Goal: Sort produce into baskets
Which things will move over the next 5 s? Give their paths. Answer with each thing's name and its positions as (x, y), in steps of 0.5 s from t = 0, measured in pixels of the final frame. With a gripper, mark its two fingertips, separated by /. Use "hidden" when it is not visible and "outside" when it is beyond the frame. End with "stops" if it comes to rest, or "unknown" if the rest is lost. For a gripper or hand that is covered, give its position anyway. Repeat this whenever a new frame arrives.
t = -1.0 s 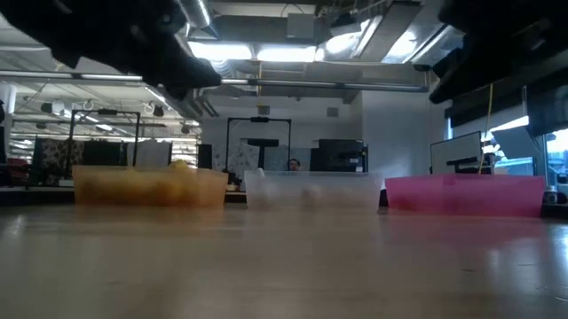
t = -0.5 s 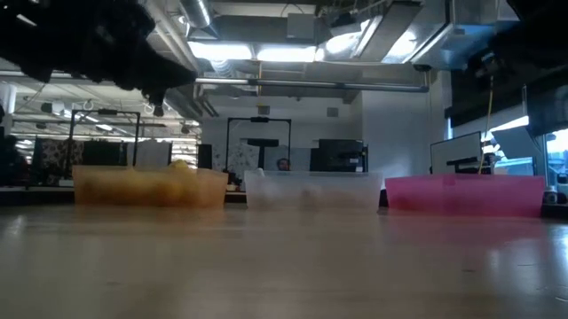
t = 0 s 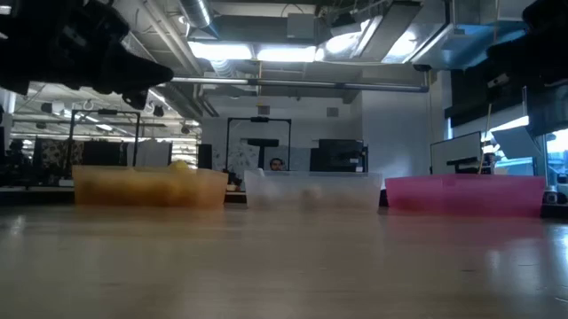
robot's left gripper: (173, 73)/(173, 73) (154, 66)/(153, 66) (146, 66)/(146, 66) (154, 86)/(154, 86) (146, 88)/(146, 88) stops
robot's right gripper: (490, 54)/(490, 54) (490, 69)/(489, 70) (495, 69)/(495, 69) stops

